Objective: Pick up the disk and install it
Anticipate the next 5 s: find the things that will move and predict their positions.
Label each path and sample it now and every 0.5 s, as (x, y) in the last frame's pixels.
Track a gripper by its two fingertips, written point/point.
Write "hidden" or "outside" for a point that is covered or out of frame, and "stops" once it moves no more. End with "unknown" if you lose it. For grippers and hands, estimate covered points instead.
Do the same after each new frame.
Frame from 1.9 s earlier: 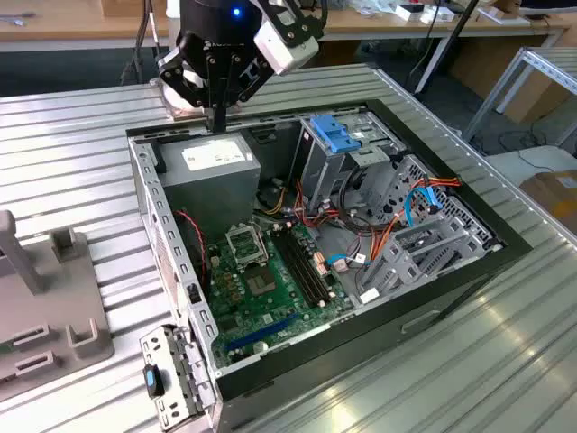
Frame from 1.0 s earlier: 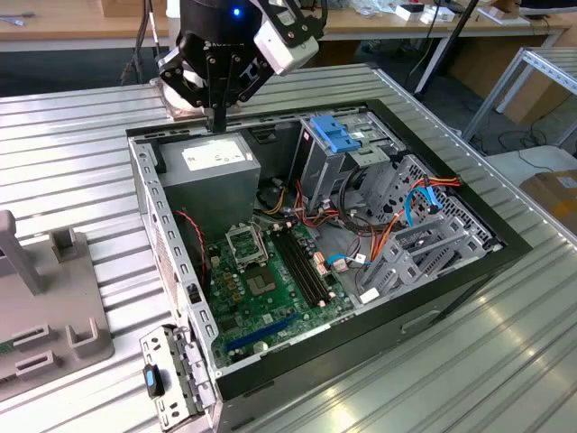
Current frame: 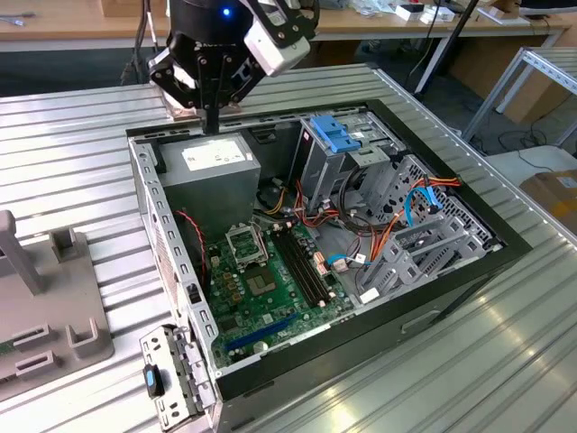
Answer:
robot gripper: (208, 133)/(215, 133) (198, 136)/(206, 135) (185, 138)/(192, 137) (173, 140)/(180, 139) (167, 141)/(174, 140) (166, 142)/(173, 141) (166, 142)/(173, 141) (160, 143)/(167, 142) (145, 145)/(152, 144) (130, 147)/(138, 146) (115, 150)/(124, 149)

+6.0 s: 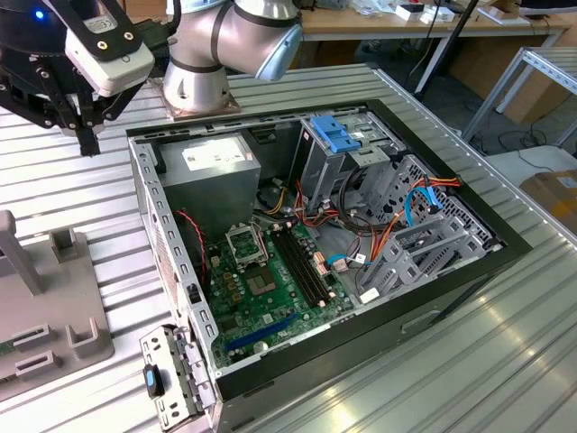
robot gripper: (87, 155)/(96, 153) (82, 156)/(91, 154) (72, 157)/(82, 156) (49, 161)/(59, 160) (34, 164)/(44, 162) (33, 164)/(43, 162) (30, 165)/(39, 163) (24, 166)/(34, 164) (18, 167)/(29, 165) (8, 169)/(19, 167) (4, 170)/(14, 168)

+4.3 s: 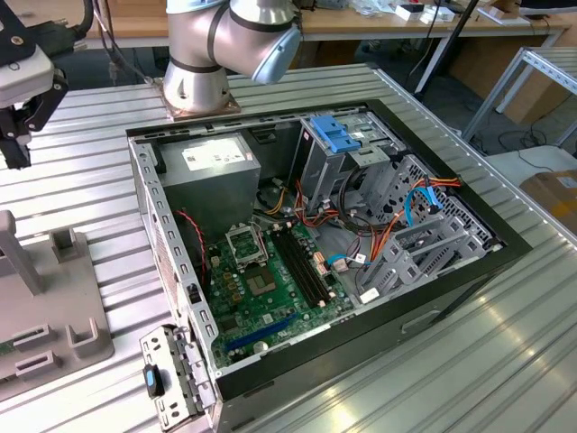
robot gripper: (14, 168)/(25, 166) (5, 169)/(16, 168) (2, 170)/(12, 169) outside outside outside outside outside outside outside outside

